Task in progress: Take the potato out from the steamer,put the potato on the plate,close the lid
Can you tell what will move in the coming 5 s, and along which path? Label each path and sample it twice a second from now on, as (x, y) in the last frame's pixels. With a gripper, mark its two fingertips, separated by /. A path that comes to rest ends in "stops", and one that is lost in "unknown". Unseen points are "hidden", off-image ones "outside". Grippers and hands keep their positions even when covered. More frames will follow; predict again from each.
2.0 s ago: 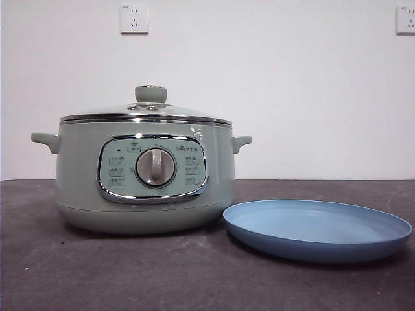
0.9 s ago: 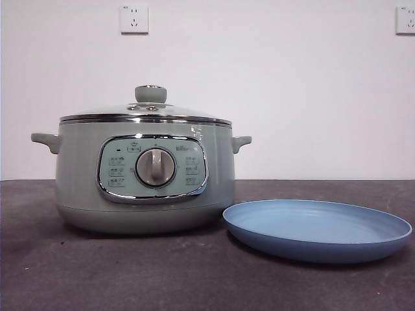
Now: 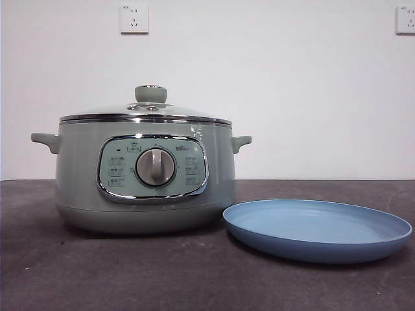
glass steamer lid: (147, 108) (147, 108) (147, 108) (147, 108) (147, 108) (147, 108) (144, 101) (138, 84) (87, 17) hidden hidden
left gripper: outside outside (46, 6)/(81, 2) (111, 57)/(149, 40) (133, 96)/(175, 83) (138, 101)/(171, 96) (135, 90)/(162, 88) (126, 68)/(153, 64) outside outside outside
right gripper: outside outside outside outside outside outside outside outside (311, 0)/(341, 27) (187, 0)/(234, 49) (108, 95)/(166, 119)

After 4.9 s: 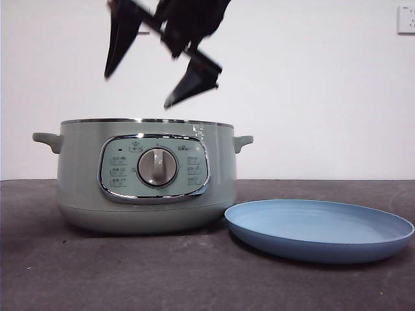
glass steamer lid: hidden hidden hidden hidden hidden hidden (39, 3) (112, 60) (132, 89) (145, 106) (146, 108)
brown potato: hidden hidden (162, 58) (230, 44) (299, 136) (324, 212) stops
left gripper: outside outside outside outside outside outside outside (98, 39)/(130, 35) (123, 76)/(151, 73) (138, 99)/(163, 97) (138, 100)/(165, 98)
right gripper: (106, 78)/(165, 107) (116, 155)/(170, 161) (131, 76)/(180, 87) (203, 37)/(255, 38) (271, 131)/(323, 124) (294, 205)/(347, 201) (291, 206)/(354, 209) (301, 62)/(361, 87) (321, 33)/(381, 63) (332, 16)/(393, 50) (332, 16)/(393, 50)

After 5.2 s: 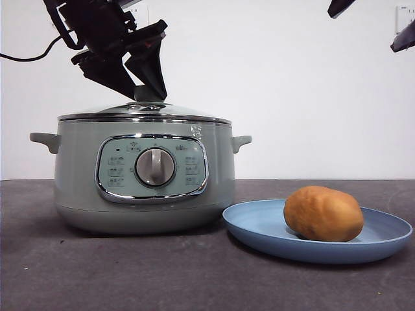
left gripper: (138, 100)/(165, 98) (99, 34)/(144, 18) outside outside outside outside outside outside outside outside outside
right gripper: (332, 16)/(393, 50) (334, 20)/(395, 54) (360, 31)/(393, 71) (375, 48)/(384, 57) stops

